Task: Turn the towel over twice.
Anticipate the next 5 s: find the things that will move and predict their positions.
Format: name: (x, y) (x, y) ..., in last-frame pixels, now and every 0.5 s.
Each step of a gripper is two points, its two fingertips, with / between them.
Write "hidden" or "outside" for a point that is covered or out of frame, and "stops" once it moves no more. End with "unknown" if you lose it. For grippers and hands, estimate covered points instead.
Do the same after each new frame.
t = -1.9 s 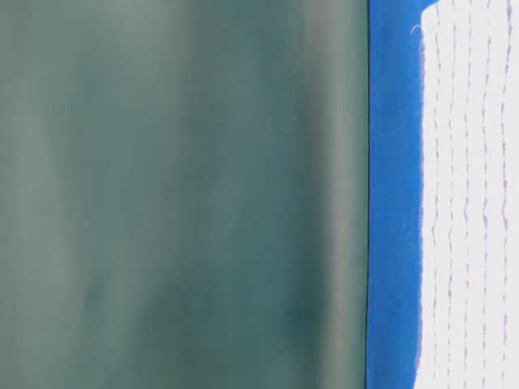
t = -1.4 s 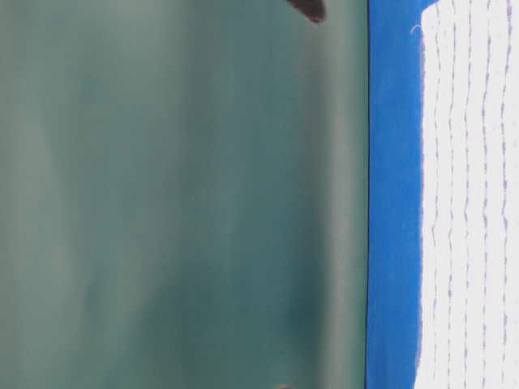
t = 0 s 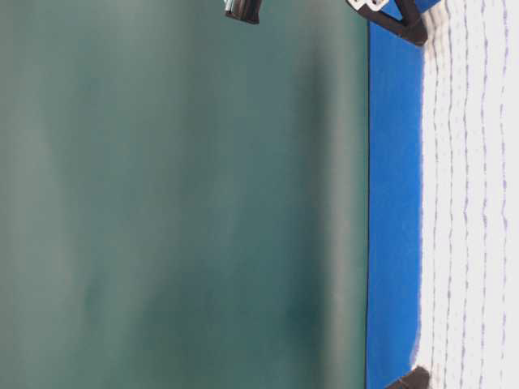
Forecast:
white towel with blue stripes: (472, 196) (432, 201) (349, 208) (308, 205) (308, 195) (394, 193) (453, 194) (469, 195) stops
left gripper: (423, 369)/(428, 374) (328, 345)/(332, 349) (229, 346)/(232, 348) (194, 348)/(198, 351) (209, 348)/(213, 351) outside outside outside outside outside outside
right gripper: (420, 45)/(425, 40) (334, 57)/(337, 52) (237, 68)/(240, 64) (185, 56)/(189, 52) (171, 26)/(175, 22) outside outside outside outside outside outside

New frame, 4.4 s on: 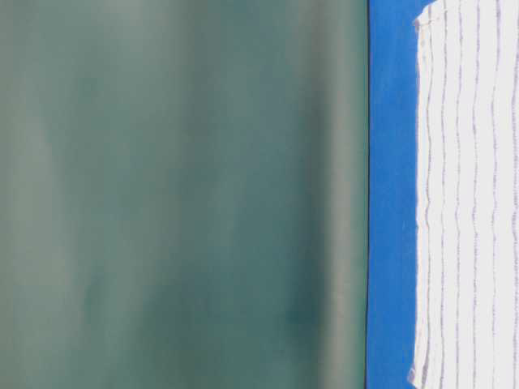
white towel with blue stripes: (470, 195) (470, 195) (470, 195) (470, 195) (470, 195) (470, 195) (468, 197) (438, 203) (355, 212) (297, 208) (353, 198)
left gripper: outside outside outside outside (329, 387)/(334, 387) (392, 366)/(398, 370) (419, 355)/(424, 361) (349, 345)/(353, 350) (227, 333)/(230, 336) (164, 332)/(169, 336) outside
right gripper: outside outside outside outside (358, 26)/(367, 20) (399, 42)/(405, 36) (418, 49)/(423, 45) (367, 53)/(371, 48) (255, 63)/(258, 58) (166, 58)/(170, 53) outside

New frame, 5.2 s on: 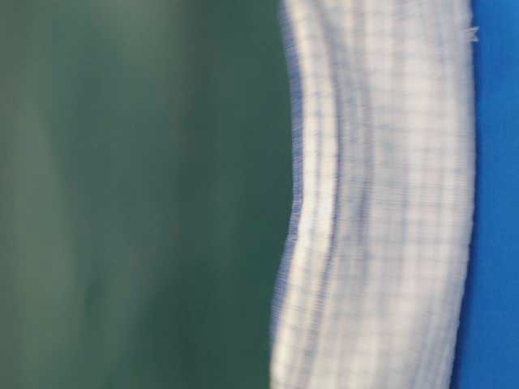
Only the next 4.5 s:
white towel with blue stripes: (379, 193) (466, 198) (471, 196) stops

